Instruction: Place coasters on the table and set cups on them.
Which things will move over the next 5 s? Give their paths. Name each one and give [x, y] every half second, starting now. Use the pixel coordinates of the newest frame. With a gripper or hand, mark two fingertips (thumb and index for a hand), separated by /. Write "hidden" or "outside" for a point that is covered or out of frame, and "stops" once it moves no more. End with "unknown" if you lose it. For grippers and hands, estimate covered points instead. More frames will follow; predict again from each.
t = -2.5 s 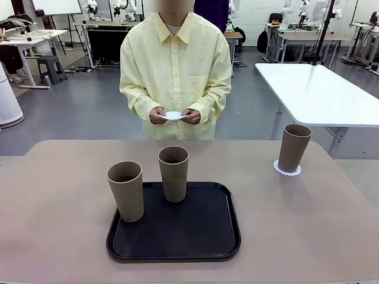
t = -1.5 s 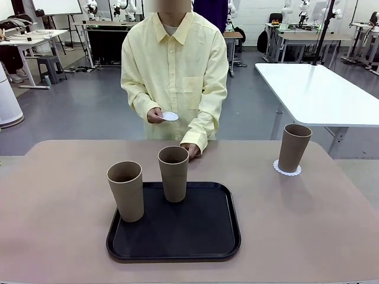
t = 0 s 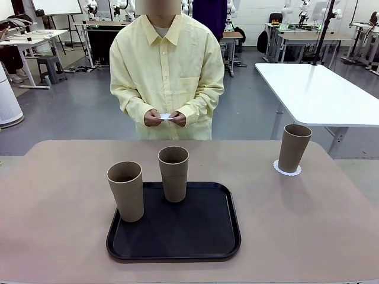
white paper coaster: [165, 117] [170, 116] [174, 115] [176, 114] [178, 114] [175, 112] [174, 112] stops
hand on the left: [160, 117]/[164, 120] [165, 117]/[168, 120] [170, 116]/[172, 120] [172, 115]/[174, 119] [175, 113]/[175, 118] [172, 112]/[172, 117] [172, 112]/[171, 117] [171, 113]/[171, 118] stops
hand on the right: [170, 117]/[168, 120] [175, 116]/[174, 120] [179, 116]/[179, 119] [180, 115]/[180, 119] [182, 115]/[182, 118] [179, 113]/[180, 117] stops
robot's right gripper: outside outside outside outside [349, 118]/[341, 115] [278, 150]/[269, 167] [270, 157]/[262, 174] [268, 155]/[261, 173] [226, 149]/[227, 170] [200, 148]/[202, 167] [199, 148]/[201, 167]

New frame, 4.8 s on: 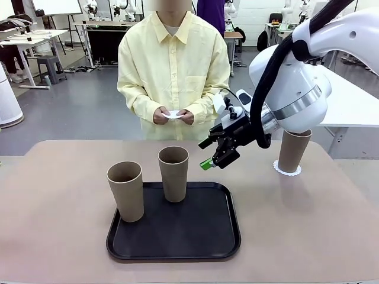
robot's right gripper: [201, 148]/[202, 167] [199, 149]/[201, 168] [210, 154]/[210, 172] [207, 165]/[208, 182] [204, 168]/[205, 185] [203, 167]/[205, 184] [193, 166]/[195, 183] [188, 169]/[191, 187] [187, 170]/[190, 188] stops

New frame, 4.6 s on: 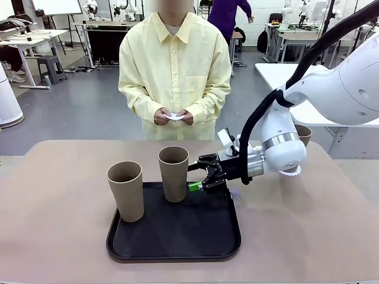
tall brown cup: [174, 174] [174, 174] [174, 174] [173, 174] [171, 170] [163, 149] [155, 127] [153, 123] [163, 113] [175, 98] [178, 94]
robot's right gripper: [186, 170]/[189, 187] [184, 168]/[187, 186] [177, 172]/[179, 189] [171, 174]/[174, 191] [166, 177]/[169, 192] [168, 167]/[168, 182] [157, 130]/[152, 144] [154, 128]/[148, 142] [159, 121]/[155, 135] [174, 104]/[173, 115] [177, 99]/[174, 108]

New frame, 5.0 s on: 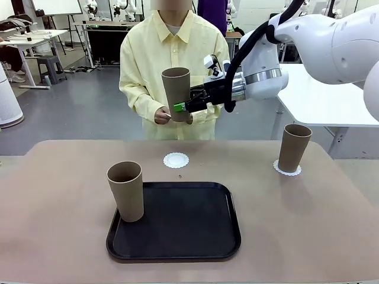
tall brown cup: [178, 94] [178, 95] [178, 106] [178, 118] [178, 127] [176, 130] [175, 133] [175, 135] [175, 137] stops
robot's right gripper: [177, 99]/[174, 108] [177, 100]/[175, 109] [176, 106]/[178, 116] [178, 116]/[181, 126] [173, 137]/[178, 147] [172, 137]/[177, 146] [171, 138]/[175, 147] [171, 138]/[174, 148] [171, 141]/[175, 150] [172, 143]/[175, 152] [173, 144]/[177, 154]

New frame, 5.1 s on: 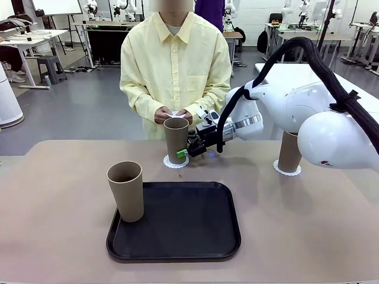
robot's right gripper: [173, 144]/[177, 155] [172, 144]/[177, 154] [176, 148]/[181, 158] [180, 145]/[184, 156] [198, 136]/[199, 147] [229, 115]/[222, 128] [282, 122]/[264, 136] [268, 120]/[247, 135] [267, 120]/[247, 134] [267, 119]/[246, 134] [271, 119]/[248, 130]

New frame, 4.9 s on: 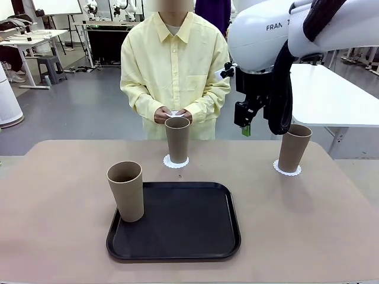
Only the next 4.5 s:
white paper coaster: [174, 114] [174, 114] [174, 115] [174, 115] [174, 115] [171, 115] [94, 148] [86, 156] [78, 163] [70, 171]
hand on the left: [171, 114]/[171, 118] [172, 114]/[171, 118] [171, 114]/[170, 119] [170, 114]/[169, 119] [169, 115]/[169, 119] [165, 115]/[168, 118] [88, 142]/[79, 143] [105, 146]/[98, 149] [123, 150]/[117, 155] [140, 154]/[136, 162]
hand on the right: [175, 114]/[178, 118] [175, 114]/[178, 118] [175, 114]/[178, 119] [175, 115]/[178, 119] [175, 115]/[178, 119] [175, 115]/[176, 119] [174, 109]/[169, 115] [170, 109]/[166, 115] [166, 108]/[163, 114] [163, 108]/[160, 114]
robot's left gripper: outside outside outside outside outside outside outside outside outside [21, 134]/[20, 138]
robot's right gripper: [267, 119]/[247, 133] [322, 117]/[304, 108] [348, 138]/[352, 117] [363, 160]/[366, 137] [366, 160]/[372, 136] stops

